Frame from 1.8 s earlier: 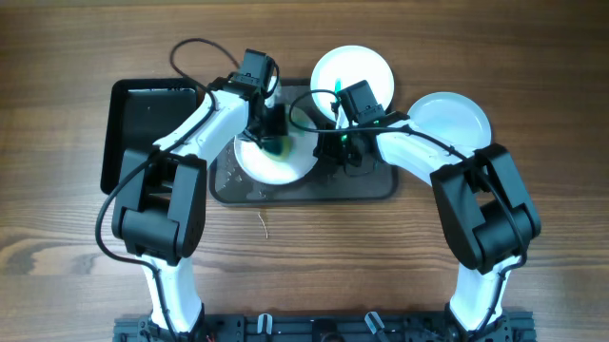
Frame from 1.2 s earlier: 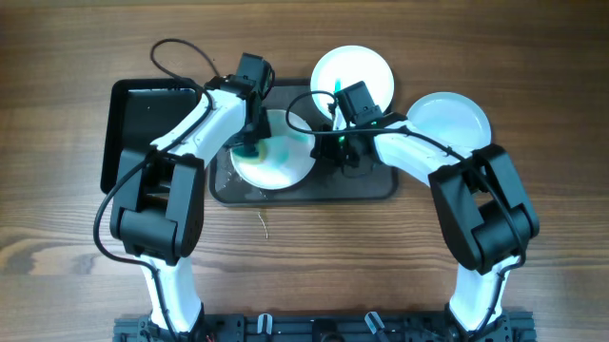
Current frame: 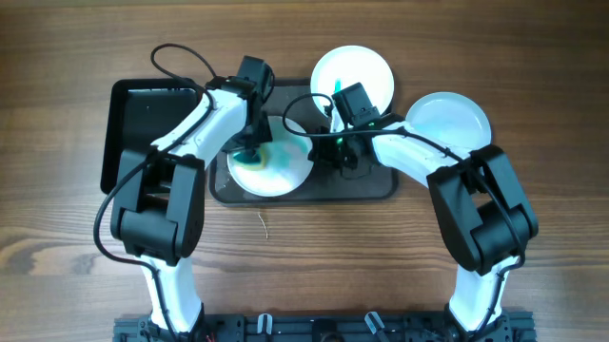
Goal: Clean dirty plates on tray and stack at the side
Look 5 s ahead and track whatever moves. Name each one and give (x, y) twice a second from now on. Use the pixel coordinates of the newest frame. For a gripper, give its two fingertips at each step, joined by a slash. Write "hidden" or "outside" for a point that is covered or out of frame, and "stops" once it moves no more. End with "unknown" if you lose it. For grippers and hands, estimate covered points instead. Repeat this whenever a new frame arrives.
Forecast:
green and yellow sponge: (248, 157) (278, 153) (268, 152) (239, 135) (224, 118) stops
white plate: (270, 156) (272, 154) (272, 154) (278, 154) (290, 144) (305, 120) (321, 98) (315, 108) (304, 143) (413, 106) (469, 125)
robot's left gripper: (246, 146)/(246, 146) (290, 157)/(290, 157) (253, 138)/(253, 138) (234, 121)/(234, 121) (220, 103)/(220, 103) stops
robot's right gripper: (312, 157)/(312, 157) (313, 157)/(313, 157) (313, 156)/(313, 157) (316, 160)/(316, 160) (333, 147)/(333, 147) (350, 127)/(351, 127) (359, 109)/(360, 109) (353, 111)/(353, 111) (348, 129)/(348, 129) (459, 123)/(459, 123) (509, 147)/(510, 147)

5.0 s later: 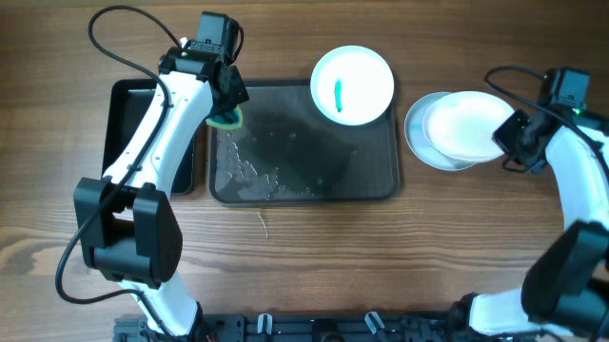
green and yellow sponge: (225, 117) (225, 117) (225, 117) (225, 117) (225, 117) (225, 117) (227, 117) (238, 121) (265, 131) (292, 141) (293, 136)
white plate: (469, 125) (449, 129) stops
white plate: (352, 85) (352, 85) (352, 85) (352, 85) (349, 87) (335, 102) (313, 124) (301, 137) (300, 137) (300, 137) (299, 131)
robot's left gripper: (221, 100)/(221, 100) (221, 100)/(221, 100) (221, 100)/(221, 100) (221, 100)/(221, 100) (221, 100)/(221, 100) (221, 100)/(221, 100) (222, 100)/(222, 100) (228, 101)/(228, 101) (276, 122)/(276, 122) (291, 139)/(291, 139) (296, 127)/(297, 127)
robot's right gripper: (509, 147)/(510, 147) (471, 140)/(485, 149) (395, 67)/(414, 70) (381, 83)/(397, 84) (390, 83)/(390, 83) (361, 121)/(361, 121) (336, 141)/(343, 142) (339, 143)/(340, 143) (338, 141)/(339, 141) stops

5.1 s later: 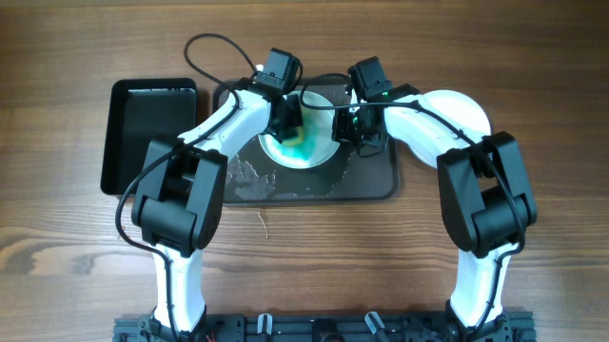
green and yellow sponge: (292, 134) (276, 143) (293, 143) (291, 140) (308, 148) (282, 143) (279, 154) (293, 155) (265, 150) (291, 153) (293, 146)
white plate: (299, 130) (295, 140) (293, 139) (290, 138) (289, 142) (284, 143) (285, 150) (286, 146) stops
robot's left gripper: (284, 121)/(284, 121) (277, 135)/(278, 135) (302, 134)/(302, 134) (272, 131)/(272, 131) (317, 147)/(317, 147) (277, 127)/(277, 127) (275, 145)/(276, 145) (303, 148)/(304, 148) (253, 138)/(253, 138) (311, 151)/(311, 151) (302, 136)/(302, 136)
robot's right gripper: (339, 137)/(339, 137) (333, 144)/(333, 144) (332, 142)/(332, 142) (324, 147)/(324, 147) (326, 147)/(327, 147) (324, 145)/(324, 145) (323, 149)/(324, 149) (326, 145)/(326, 145) (322, 147)/(322, 147) (327, 147)/(328, 147) (326, 144)/(327, 144)

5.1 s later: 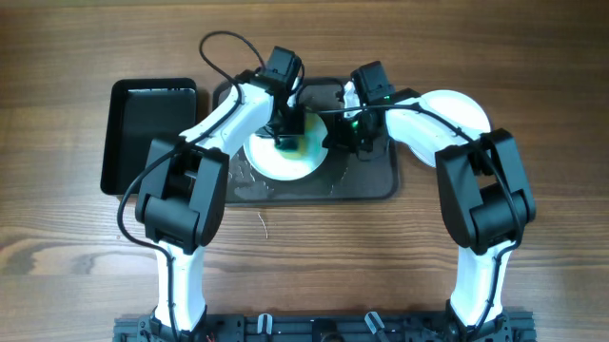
green and yellow sponge: (293, 144) (264, 144) (235, 139) (238, 137) (238, 137) (238, 137) (238, 137) (238, 137) (217, 134) (185, 135) (155, 143)
white plate: (285, 143) (293, 146) (321, 129) (341, 103) (333, 117) (325, 132) (408, 110) (448, 122) (450, 128) stops
robot's left gripper: (289, 132)/(289, 132) (260, 132)/(260, 132) (233, 125)/(233, 125) (238, 123)/(239, 123) (239, 123)/(239, 123) (239, 123)/(239, 123) (239, 123)/(239, 123) (239, 123)/(239, 122) (236, 124)/(236, 124) (160, 115)/(160, 115) (152, 129)/(153, 128)
robot's right gripper: (325, 145)/(326, 145) (332, 149)/(332, 149) (365, 125)/(365, 125) (379, 111)/(380, 111) (380, 102)/(380, 102) (366, 121)/(367, 121) (446, 118)/(447, 118) (494, 143)/(494, 143) (476, 142)/(496, 157) (447, 109)/(477, 122) (444, 118)/(474, 131)

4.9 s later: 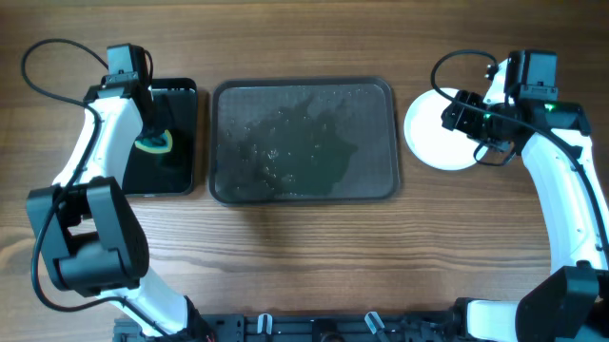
robot's left gripper: (152, 126)/(152, 126) (134, 143)/(177, 133) (107, 106)/(159, 94) (108, 107)/(160, 95) (108, 107)/(160, 95) (108, 107)/(160, 95) (108, 107)/(160, 95) (108, 107)/(160, 95) (108, 107)/(160, 95) (92, 97)/(148, 83) (136, 144)/(191, 142)
robot's right gripper: (444, 115)/(474, 128) (445, 118)/(473, 130) (461, 115)/(497, 126) (480, 140)/(538, 151) (484, 123)/(546, 128) (450, 158)/(506, 152) (433, 175)/(484, 169) stops

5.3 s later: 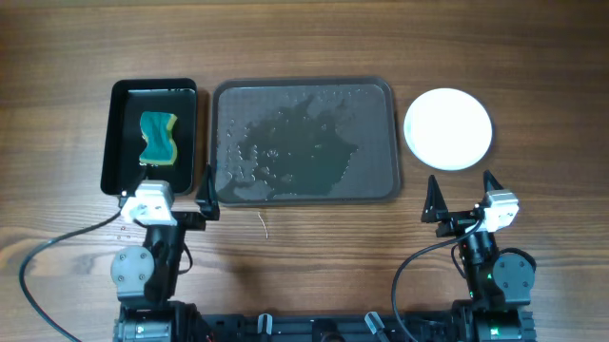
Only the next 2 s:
robot's left gripper: (152, 166)/(205, 167) (157, 181)/(207, 180) stops

